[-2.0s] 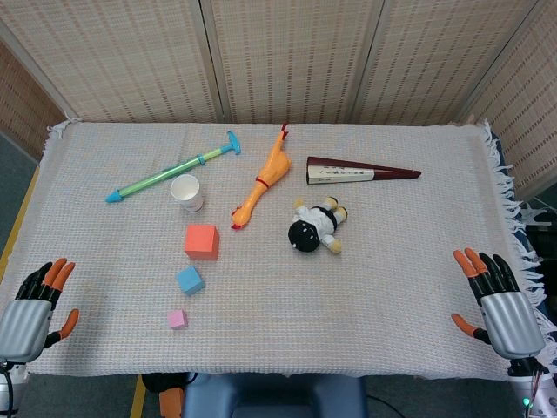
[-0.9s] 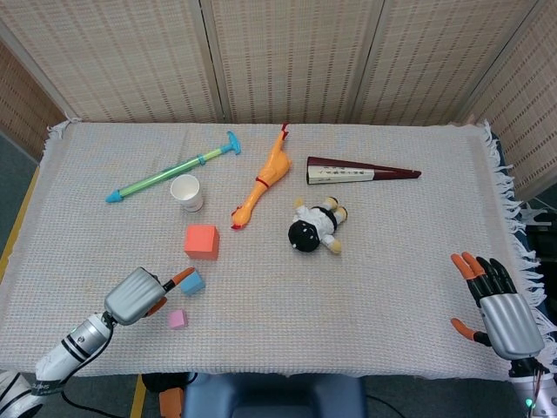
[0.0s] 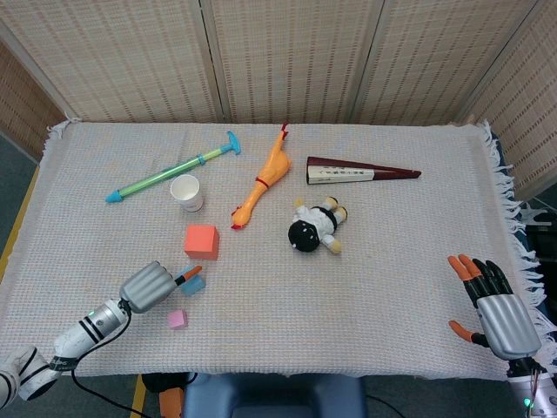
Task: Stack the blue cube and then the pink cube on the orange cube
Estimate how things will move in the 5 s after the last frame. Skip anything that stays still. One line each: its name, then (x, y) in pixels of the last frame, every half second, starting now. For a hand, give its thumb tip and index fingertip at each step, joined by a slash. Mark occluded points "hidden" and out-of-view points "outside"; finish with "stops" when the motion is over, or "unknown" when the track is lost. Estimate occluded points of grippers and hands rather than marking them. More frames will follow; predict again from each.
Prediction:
blue cube: (190, 280) (190, 281) (188, 285) (179, 284) (176, 267) (180, 243) (199, 237) (203, 230) (203, 233) stops
left hand: (173, 293)/(202, 267) (177, 294)/(198, 273) (176, 296)/(196, 277) (168, 292)/(186, 271) (168, 278)/(179, 253) (175, 254)/(181, 230) (196, 248)/(199, 223) (201, 242)/(203, 217) (201, 244)/(203, 219) stops
right hand: (450, 322)/(449, 257) (451, 323)/(450, 258) (450, 324)/(448, 259) (447, 327)/(444, 261) (444, 330)/(440, 265) (445, 331)/(440, 265) (448, 331)/(442, 265) stops

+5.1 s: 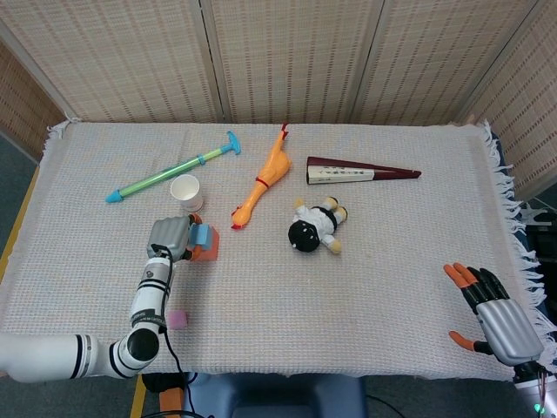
pink cube: (178, 319) (178, 319) (178, 319) (178, 319) (178, 319) (178, 319) (178, 319) (178, 319) (177, 320) (175, 310) (173, 274)
left hand: (199, 247)/(201, 223) (202, 248)/(203, 223) (202, 249)/(204, 218) (204, 256)/(208, 215) (192, 285)/(201, 241) (171, 335)/(183, 290) (177, 343)/(188, 305) (176, 335)/(184, 306) (176, 331)/(181, 309) (174, 320)/(179, 299) (172, 284)/(177, 264)

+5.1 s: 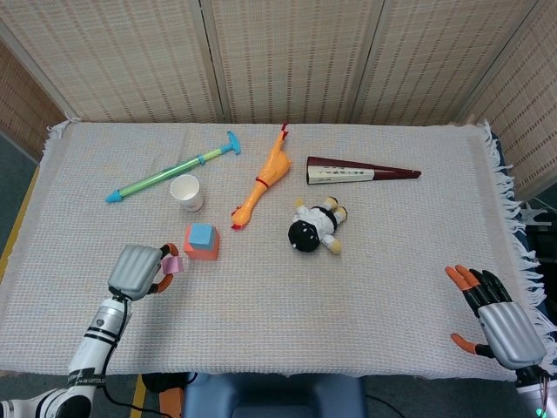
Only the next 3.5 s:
pink cube: (172, 265) (193, 236) (196, 230) stops
left hand: (171, 275)/(177, 254) (192, 247)/(198, 226) (193, 241)/(201, 220) (198, 242)/(205, 222) (198, 242)/(206, 223) (196, 243)/(206, 219) (190, 249)/(202, 213) (180, 258)/(192, 216)

